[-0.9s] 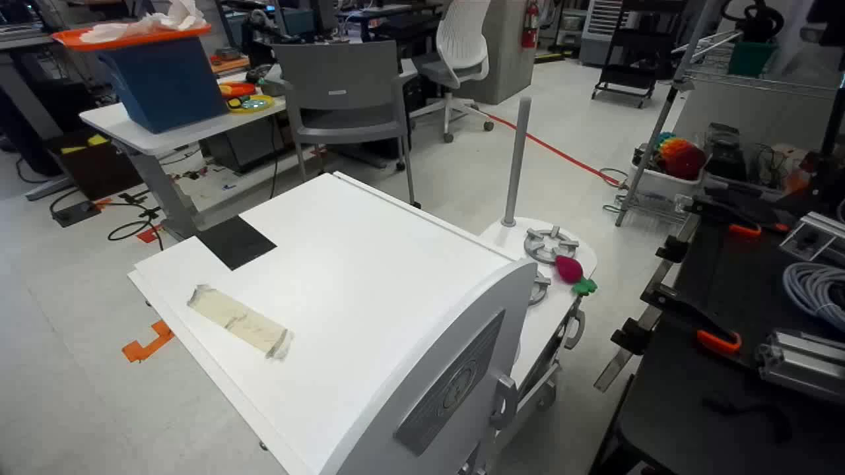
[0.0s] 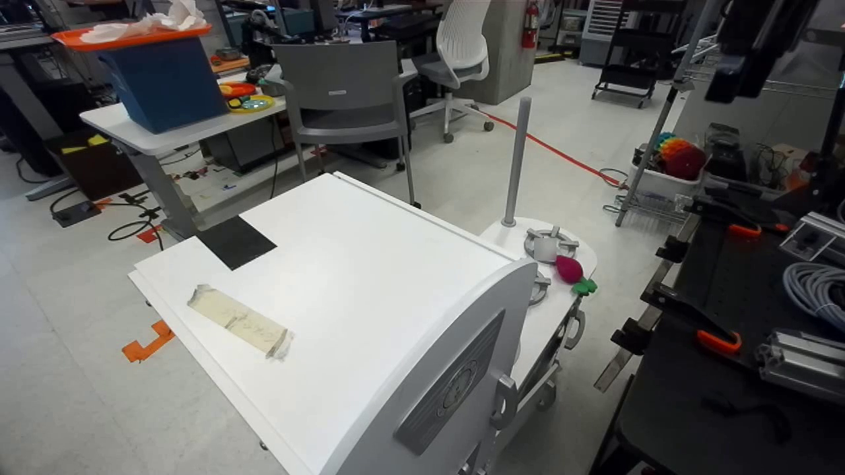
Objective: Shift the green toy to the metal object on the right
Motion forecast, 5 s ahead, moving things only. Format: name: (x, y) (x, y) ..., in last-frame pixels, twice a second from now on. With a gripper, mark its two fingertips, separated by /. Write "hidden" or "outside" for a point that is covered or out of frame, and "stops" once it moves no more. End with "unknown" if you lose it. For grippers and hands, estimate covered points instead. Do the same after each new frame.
small green toy: hidden hidden hidden hidden hidden hidden (535, 276) (549, 256) (558, 228) (558, 223) (555, 236)
gripper: (743, 96)/(718, 101) (649, 144)/(620, 161) (581, 171)/(552, 186) (566, 223)/(541, 240) (549, 247)/(526, 266) (537, 261)/(516, 281) (531, 274)/(522, 284) (550, 260)/(543, 266) (560, 228)/(553, 233) (561, 224)/(553, 229) (557, 240)/(549, 245)

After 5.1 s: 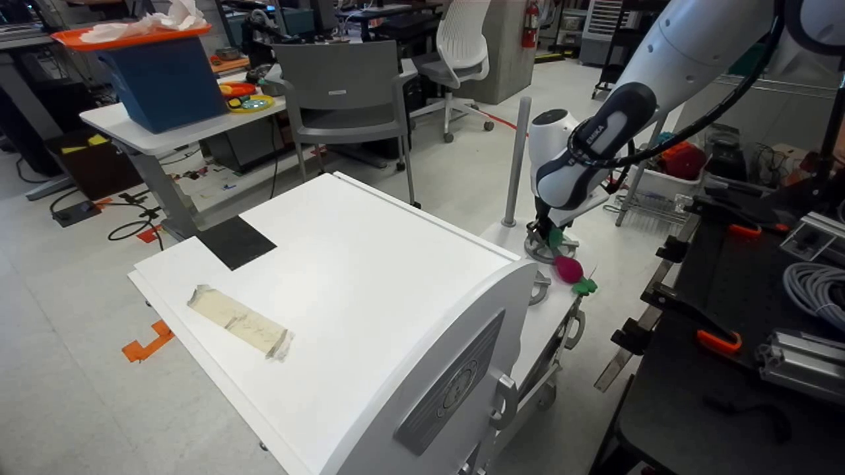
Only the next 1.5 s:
gripper: (557, 240)/(549, 245) (573, 233)/(550, 246) (577, 233)/(552, 251) unknown

